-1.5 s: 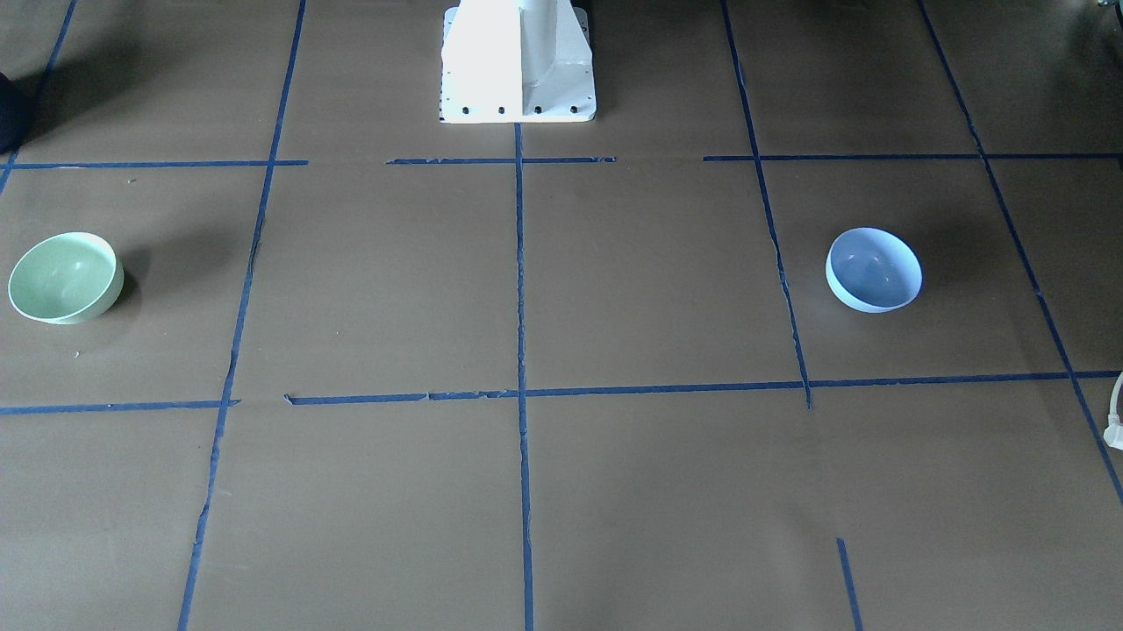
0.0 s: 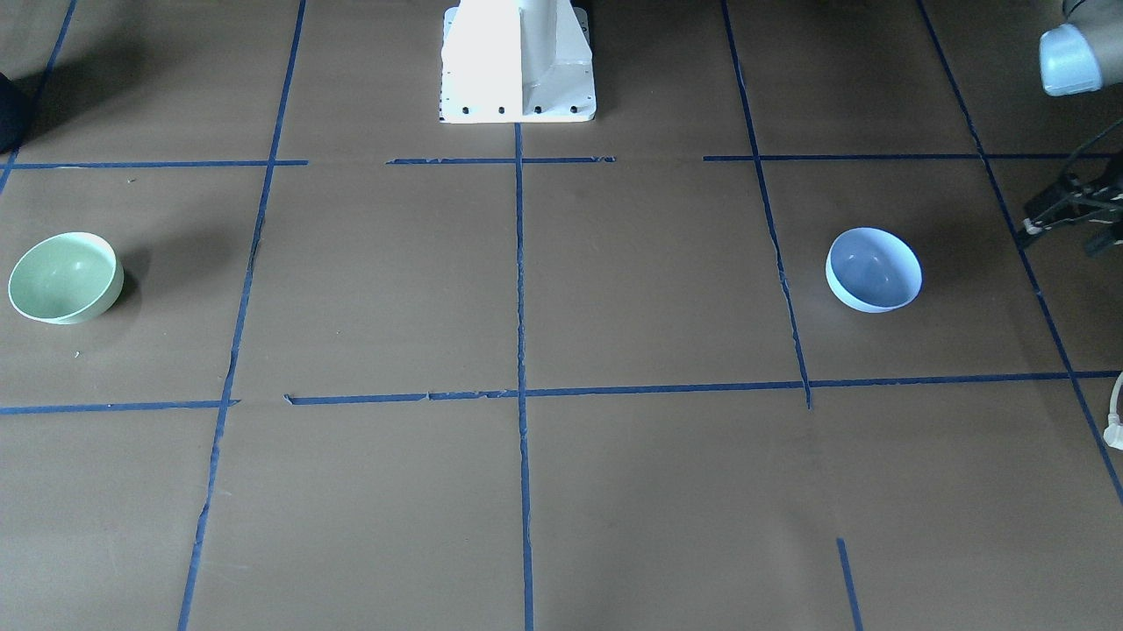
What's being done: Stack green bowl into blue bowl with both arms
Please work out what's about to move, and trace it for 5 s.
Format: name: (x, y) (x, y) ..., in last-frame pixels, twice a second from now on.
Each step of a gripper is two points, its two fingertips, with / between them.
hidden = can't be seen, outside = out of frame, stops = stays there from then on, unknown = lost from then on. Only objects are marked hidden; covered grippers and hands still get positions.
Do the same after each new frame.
blue bowl: (872, 270) (870, 271) (868, 271) (794, 272) (648, 273) (534, 272) (511, 268) stops
robot's left gripper: (1067, 259)/(1005, 252) (946, 267)/(891, 269) (916, 277)/(893, 278) (873, 270)/(871, 270) (709, 279)/(706, 279) (564, 272)/(562, 272) (548, 267)/(544, 268) (605, 271)/(564, 273) (882, 296)/(815, 284) outside/(1097, 224) outside/(1121, 174)

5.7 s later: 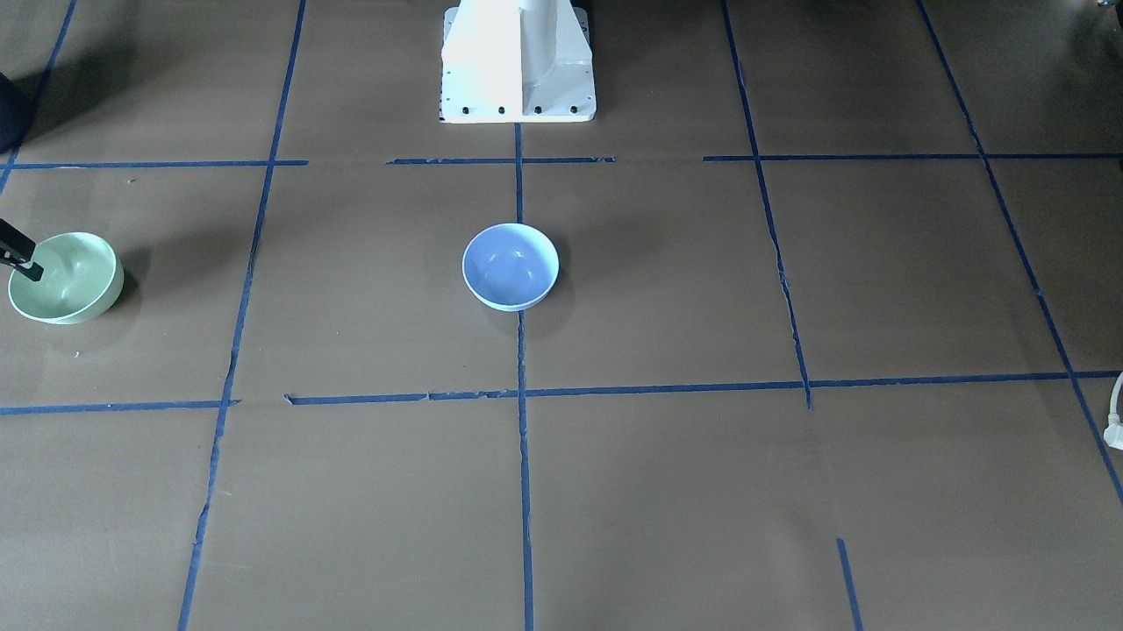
green bowl: (67, 279) (122, 285) (178, 291) (259, 286) (367, 270) (475, 253) (506, 253) (507, 260) stops
robot's right gripper: (11, 294)/outside (8, 302)/outside (54, 319)/(52, 320) (266, 302)/(263, 302) (438, 253)/(435, 252) (458, 251)/(455, 250) (469, 256)/(457, 253) (453, 287)/(419, 279) (247, 346)/(169, 344) outside outside

